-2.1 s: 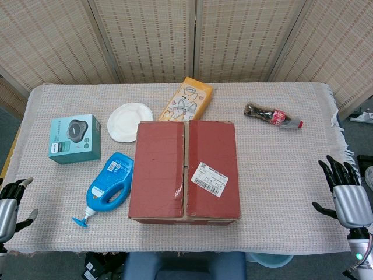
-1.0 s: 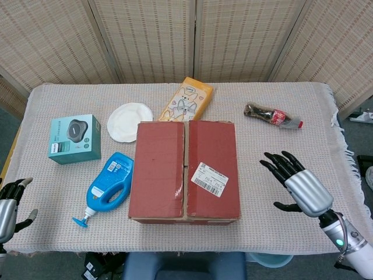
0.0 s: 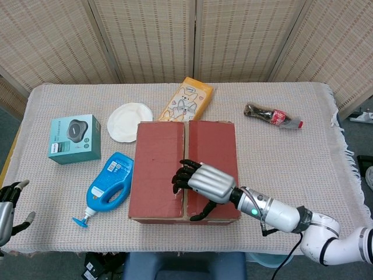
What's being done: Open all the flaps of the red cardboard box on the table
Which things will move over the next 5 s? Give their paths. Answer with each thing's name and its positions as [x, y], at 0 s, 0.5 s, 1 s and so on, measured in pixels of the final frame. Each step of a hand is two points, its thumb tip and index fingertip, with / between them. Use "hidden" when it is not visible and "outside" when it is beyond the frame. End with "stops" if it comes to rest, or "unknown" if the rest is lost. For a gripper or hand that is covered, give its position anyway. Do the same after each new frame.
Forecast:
left robot hand: [33, 213]/[28, 181] [31, 216]/[26, 184] [31, 215]/[25, 183] [40, 205]/[36, 174] [68, 189]/[71, 158] [109, 189]/[117, 157] [151, 200]/[161, 169] [177, 209]/[188, 180] [185, 211]/[196, 183] [183, 210]/[190, 183] [167, 202]/[170, 176]
right robot hand: [191, 219]/[175, 192] [188, 219]/[178, 198] [191, 220]/[185, 201] [207, 215]/[203, 192] [240, 208]/[240, 184] [268, 205]/[270, 182] [285, 205]/[290, 183] [291, 202]/[296, 182] [295, 200]/[300, 181] [297, 200]/[303, 180] [298, 200]/[303, 180]

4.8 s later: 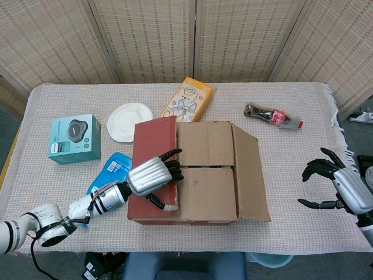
left robot hand: [178, 208]/[182, 181] [150, 194]/[152, 168] [123, 183]/[121, 157] [108, 178]/[107, 150] [112, 187]/[112, 157] [111, 189]/[112, 160] [111, 188]/[111, 159] [112, 190]/[113, 161] [111, 190]/[112, 161] stops
right robot hand: [298, 200]/[304, 181] [297, 199]/[302, 179] [289, 197]/[289, 171] [267, 190]/[259, 155] [228, 176]/[212, 140] [209, 168]/[192, 135] [207, 146]/[196, 107] [220, 110]/[216, 70] [223, 108]/[219, 68] [228, 149]/[217, 108] [221, 189]/[210, 151]

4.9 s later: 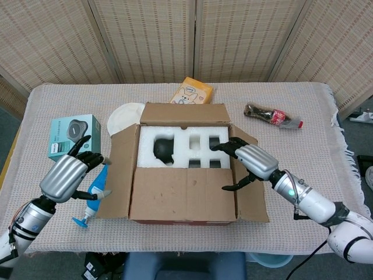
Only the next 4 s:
left robot hand: [111, 191]/[111, 163] [109, 192]/[109, 164] [107, 193]/[108, 164] [108, 193]/[108, 164] [108, 193]/[109, 164] [109, 192]/[109, 163] [107, 191]/[106, 162] [86, 184]/[85, 156] [71, 180]/[69, 150]
right robot hand: [222, 188]/[212, 149] [215, 194]/[204, 160] [210, 199]/[198, 166] [215, 193]/[199, 167] [236, 192]/[204, 177] [257, 217]/[210, 207] [259, 237]/[211, 225] [255, 223]/[224, 191] [252, 211]/[234, 164]

